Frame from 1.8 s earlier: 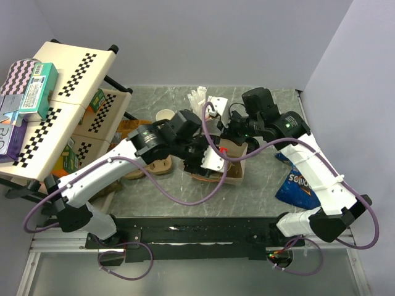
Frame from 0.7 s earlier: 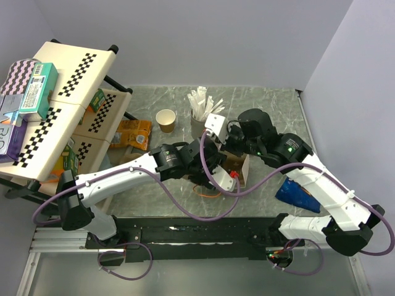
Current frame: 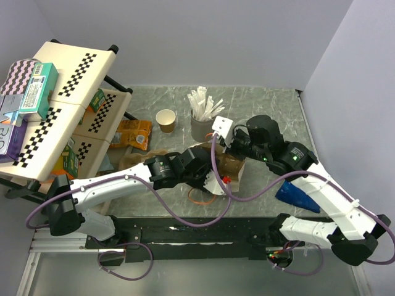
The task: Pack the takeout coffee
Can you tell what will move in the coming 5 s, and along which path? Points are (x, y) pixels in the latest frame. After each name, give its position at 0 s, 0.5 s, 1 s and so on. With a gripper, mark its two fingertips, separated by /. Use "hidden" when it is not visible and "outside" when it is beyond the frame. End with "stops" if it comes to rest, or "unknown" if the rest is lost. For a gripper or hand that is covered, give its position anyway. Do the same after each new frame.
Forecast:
paper bag with orange handles: (215, 168) (214, 169) (214, 169) (212, 167) (211, 166) (214, 164) (219, 162) (221, 163) (222, 162) (223, 161) (226, 159)
brown pulp cup carrier: (221, 166) (220, 167) (220, 167) (219, 165) (218, 163) (220, 162) (224, 161) (227, 162) (227, 162) (228, 161) hidden
robot's left gripper: (207, 158)/(202, 174) (206, 156)/(201, 172) (204, 157)/(199, 173) (200, 153)/(197, 169) (201, 152)/(198, 168) (202, 150)/(199, 166) (206, 148)/(204, 164) (208, 146)/(206, 163) (209, 146)/(207, 162) (210, 146)/(209, 162) (214, 144)/(212, 159)

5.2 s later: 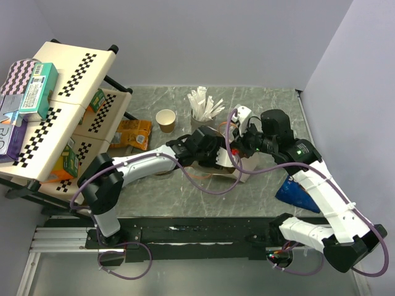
robot's left gripper: (216, 143)/(214, 158) (219, 141)/(217, 157) (221, 142)/(218, 157) (220, 141)/(218, 163) (219, 142)/(217, 164) (219, 138)/(220, 163) (202, 119)/(208, 143) (194, 124)/(193, 150) (213, 148)/(207, 166) (210, 156)/(210, 158) (214, 155)/(214, 155)
robot's right gripper: (231, 143)/(231, 143) (235, 141)/(235, 141) stops

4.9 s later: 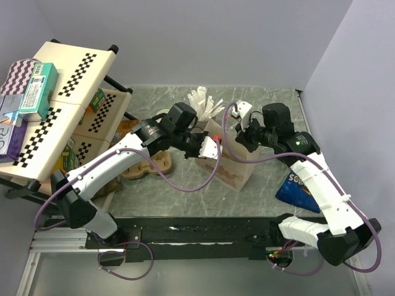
paper bag with orange handles: (228, 155) (228, 158) (229, 158) (230, 158) (230, 158) (229, 157) (228, 157) (226, 156) (223, 156) (220, 159) (217, 165)
robot's left gripper: (213, 155)/(213, 155) (217, 151)/(214, 160) (219, 142)/(214, 165) (219, 138)/(214, 165) (219, 138)/(214, 164) (199, 130)/(197, 159) (201, 107)/(205, 130) (214, 113)/(217, 124) (214, 130)/(216, 140) (212, 150)/(211, 169) (213, 156)/(207, 175)
robot's right gripper: (237, 139)/(237, 139) (237, 139)/(237, 139) (238, 140)/(244, 131) (240, 134)/(250, 122) (240, 135)/(252, 121) (238, 138)/(249, 124) (239, 138)/(246, 128) (243, 138)/(243, 138) (235, 136)/(235, 136) (234, 139)/(234, 139) (230, 147)/(230, 147)

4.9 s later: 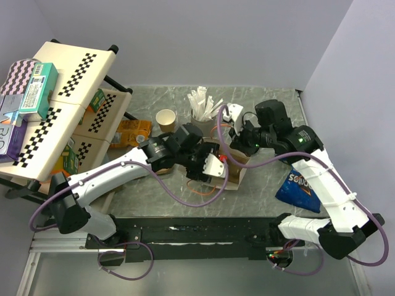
paper bag with orange handles: (217, 164) (214, 168) (211, 169) (209, 169) (207, 169) (204, 168) (200, 168) (200, 167) (200, 166) stops
brown pulp cup carrier: (221, 169) (219, 171) (218, 172) (216, 171) (215, 167) (212, 166) (209, 166) (211, 165) (212, 165) (211, 166) (208, 169)
robot's left gripper: (213, 155)/(208, 174) (210, 156)/(204, 174) (208, 158)/(199, 174) (204, 159)/(195, 176) (200, 159)/(192, 175) (200, 152)/(195, 171) (196, 151)/(189, 170) (195, 152)/(190, 165) (195, 153)/(194, 159) (192, 152)/(192, 157) (194, 162)/(194, 167)
robot's right gripper: (231, 145)/(231, 145) (227, 150)/(227, 150) (227, 153)/(227, 153) (228, 145)/(228, 145) (224, 151)/(224, 151) (223, 151)/(223, 151) (221, 148)/(221, 148) (218, 155)/(218, 155) (218, 157)/(218, 157) (217, 154)/(217, 154) (219, 151)/(219, 151)

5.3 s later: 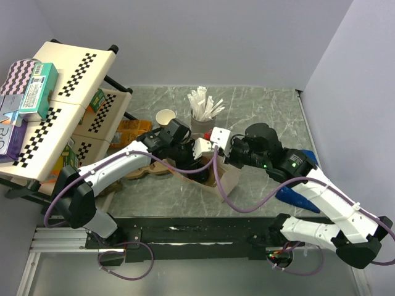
paper bag with orange handles: (204, 167) (206, 164) (204, 162) (201, 158) (210, 152) (225, 155) (229, 155) (230, 156) stops
coffee cup with black lid: (199, 171) (204, 163) (205, 160) (206, 157) (206, 141) (198, 120) (181, 130) (179, 170) (184, 181) stops
brown pulp cup carrier: (207, 173) (207, 167) (206, 164) (206, 160) (214, 155) (223, 156) (228, 156) (230, 157) stops
robot's left gripper: (195, 164)/(196, 169) (198, 155)/(199, 159) (197, 153)/(199, 156) (198, 153)/(200, 156) (195, 129)/(197, 131) (186, 112)/(187, 114) (163, 126)/(163, 129) (173, 167)/(174, 170) (180, 173)/(182, 174) (178, 165)/(184, 170) (183, 155)/(176, 178)
robot's right gripper: (220, 152)/(220, 152) (222, 150)/(222, 150) (222, 155)/(222, 155) (223, 155)/(223, 155) (236, 143)/(236, 143) (244, 143)/(244, 143) (252, 144)/(252, 144) stops

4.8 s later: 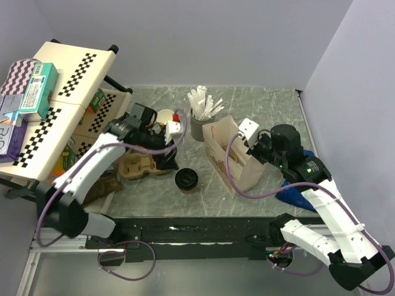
coffee cup with black lid: (187, 181) (187, 181) (187, 181) (187, 181) (187, 181) (187, 181) (187, 181) (187, 172) (188, 146) (199, 135) (210, 145)
brown pulp cup carrier: (232, 157) (232, 157) (232, 157) (232, 157) (232, 157) (232, 157) (232, 157) (232, 158) (233, 160) (232, 162) (231, 167)
robot's left gripper: (177, 150)/(179, 168) (193, 167)/(180, 185) (195, 170)/(182, 186) (194, 172)/(182, 186) (194, 172)/(182, 186) (194, 173)/(183, 187) (193, 173)/(183, 186) (192, 174)/(183, 187) (187, 144)/(187, 165) (185, 117)/(191, 139) (202, 135)/(200, 156)

